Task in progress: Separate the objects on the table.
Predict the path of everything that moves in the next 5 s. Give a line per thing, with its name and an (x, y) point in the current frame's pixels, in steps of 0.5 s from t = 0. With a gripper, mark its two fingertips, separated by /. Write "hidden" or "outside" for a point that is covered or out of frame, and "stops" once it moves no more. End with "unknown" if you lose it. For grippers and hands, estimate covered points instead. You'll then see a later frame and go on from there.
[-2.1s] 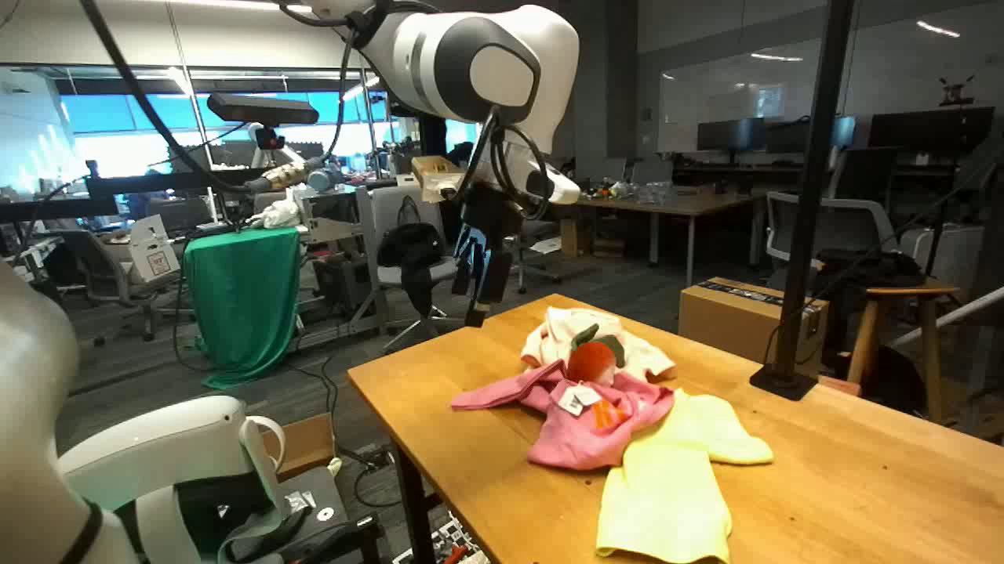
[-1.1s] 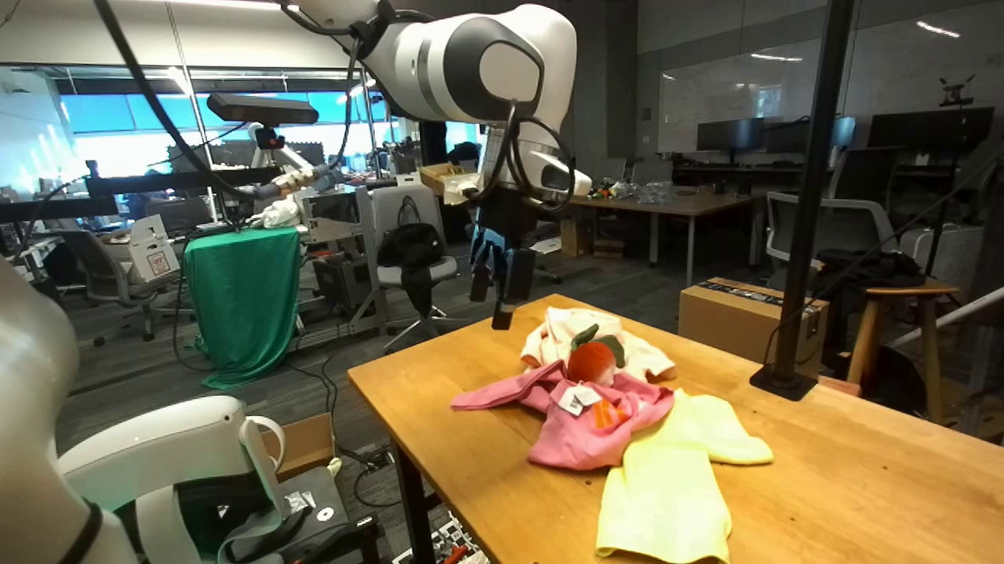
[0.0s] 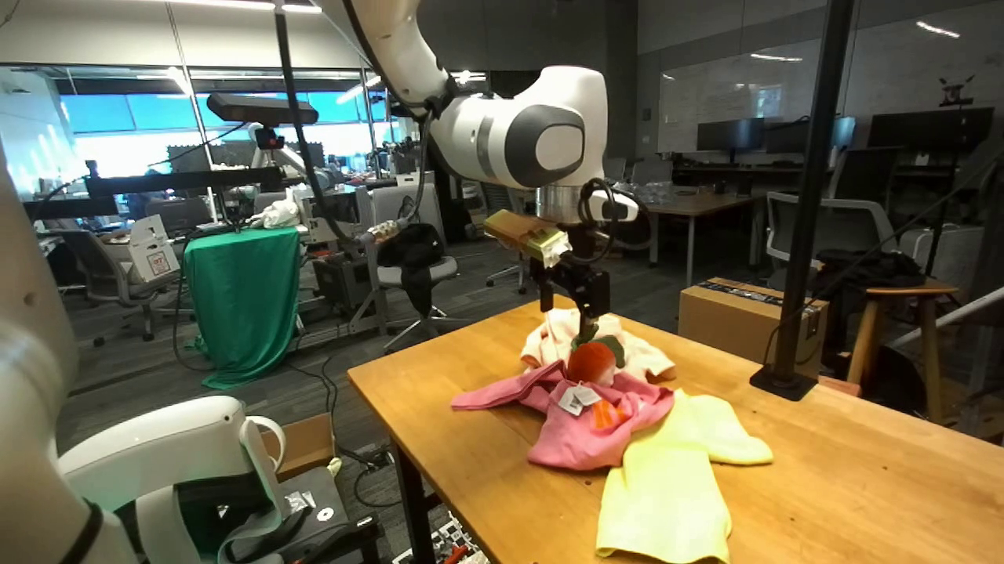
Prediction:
red plush radish toy: (593, 359) (593, 359) (593, 359) (595, 363) (597, 367) (596, 368) (596, 362) (608, 330) (639, 281) (702, 289) (781, 321)
gripper: (586, 335)/(549, 311) (595, 352)/(555, 332) (608, 354)/(565, 340) (627, 362)/(583, 349) (631, 368)/(588, 355) (614, 371)/(592, 363) (598, 364)/(594, 363) (610, 323)/(606, 322) (641, 265)/(637, 265) (695, 274)/(691, 274) (777, 302)/(772, 301)

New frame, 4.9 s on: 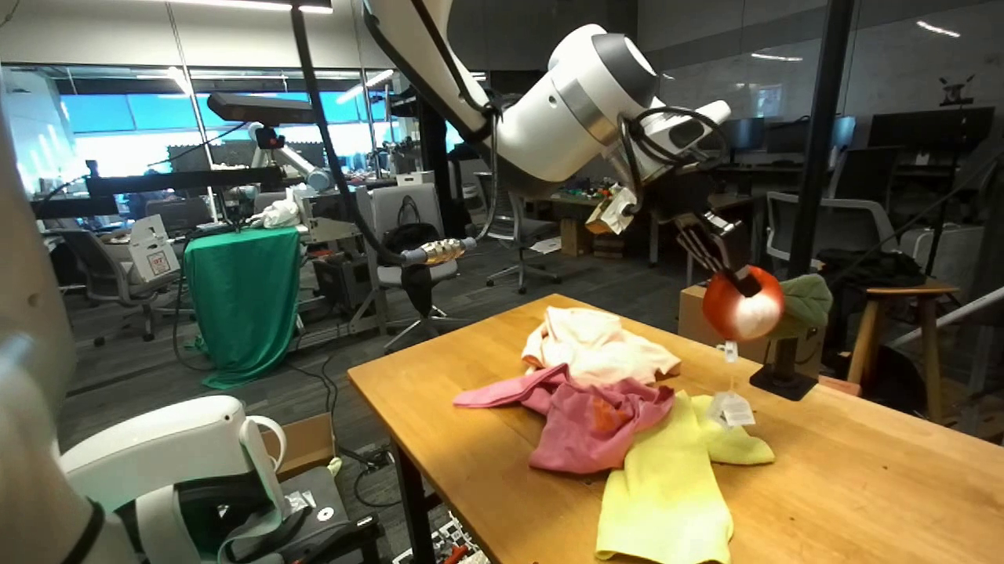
red plush radish toy: (756, 304) (850, 367) (944, 430) (974, 472) (985, 499) (985, 506) (976, 525) hidden hidden hidden hidden
gripper: (754, 293)/(750, 292) (855, 335)/(850, 333) (982, 415)/(976, 409) outside outside outside outside outside (799, 448)/(797, 389) (613, 356)/(611, 320) (551, 375)/(538, 341)

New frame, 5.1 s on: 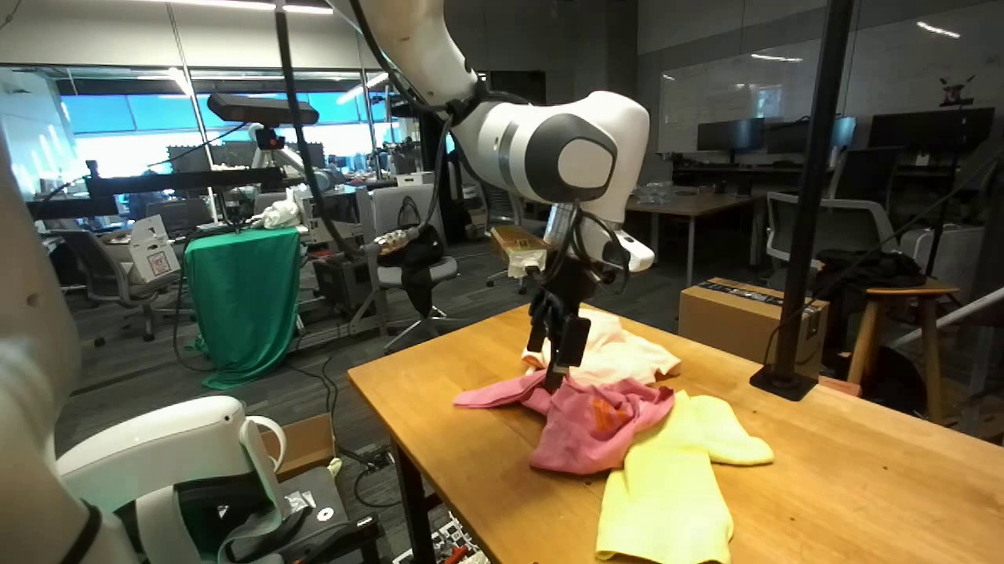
pink shirt: (582, 418) (582, 418) (584, 419) (584, 420) (584, 419) (598, 400) (624, 365) (670, 310) (709, 293) (790, 292) (881, 300)
gripper: (552, 385)/(535, 352) (594, 407)/(564, 380) (614, 420)/(581, 391) (609, 424)/(584, 401) (598, 417)/(592, 412) (610, 389)/(608, 388) (640, 318)/(638, 317) (664, 256)/(662, 255) (691, 230)/(689, 230) (772, 225)/(769, 224) (874, 225)/(871, 224)

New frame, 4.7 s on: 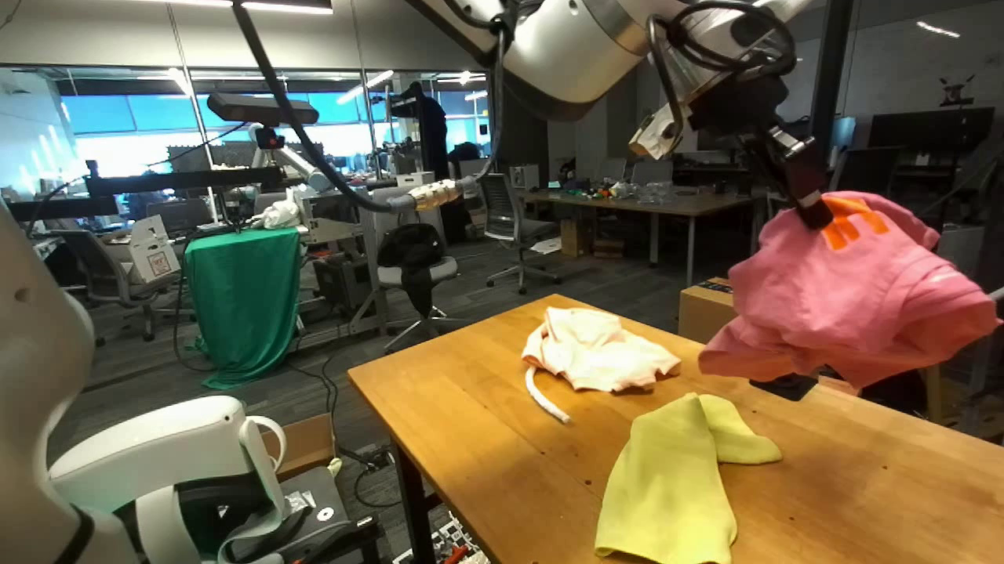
pink shirt: (847, 295) (909, 307) (947, 346) (947, 421) (946, 496) (946, 506) stops
gripper: (827, 221)/(825, 221) (904, 233)/(901, 231) (981, 270)/(978, 268) outside outside/(990, 287) (821, 312)/(794, 277) (668, 325)/(651, 295) (608, 352)/(590, 324) (607, 379)/(587, 349) (623, 407)/(601, 373) (645, 424)/(605, 393)

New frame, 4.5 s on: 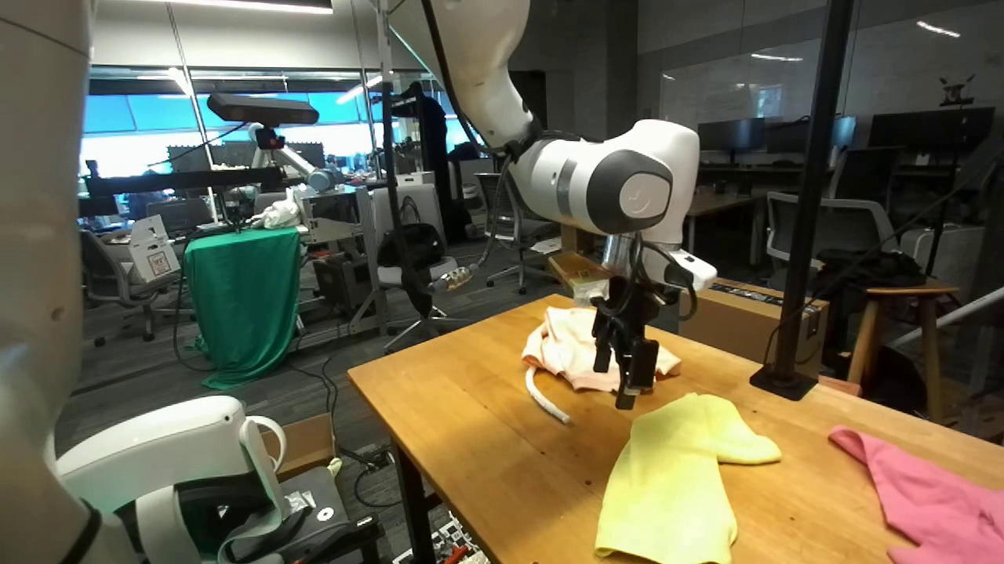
gripper: (624, 408)/(601, 374) (648, 425)/(606, 394) (686, 402)/(633, 381) (697, 401)/(641, 381) (706, 410)/(650, 390) (720, 421)/(662, 399) (722, 430)/(665, 407) (707, 432)/(677, 420) (697, 427)/(689, 424) stops

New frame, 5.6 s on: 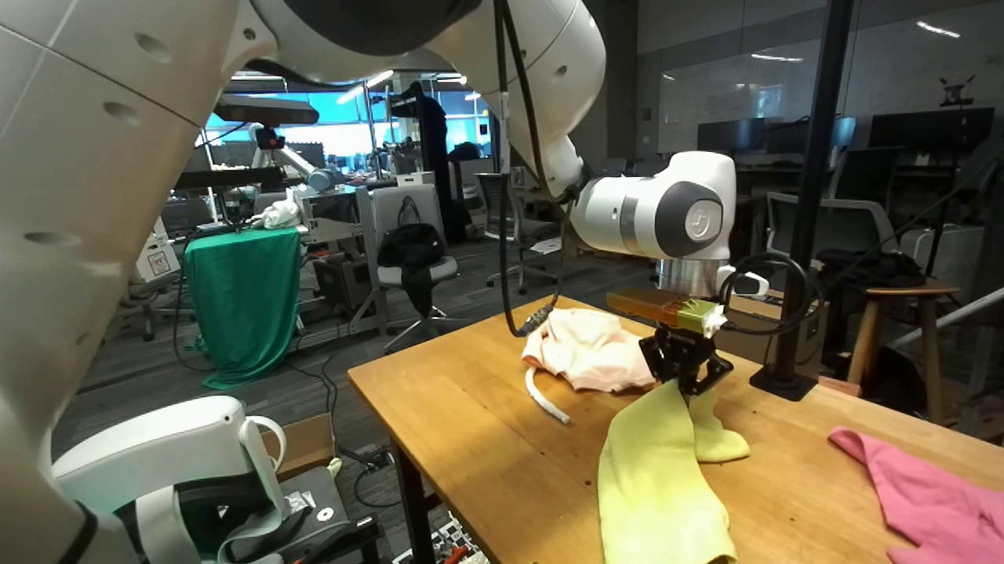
yellow cloth: (664, 473) (652, 469) (638, 468) (628, 470) (622, 478) (614, 488) (607, 496) (600, 507) stops
gripper: (682, 414)/(674, 411) (669, 408)/(662, 404) (657, 401)/(649, 397) (640, 412)/(634, 407) (632, 429)/(627, 423) (624, 449)/(621, 443) (609, 466)/(608, 458) (597, 492)/(598, 484) (589, 503)/(592, 490) (587, 488)/(597, 451) (593, 398)/(589, 373)

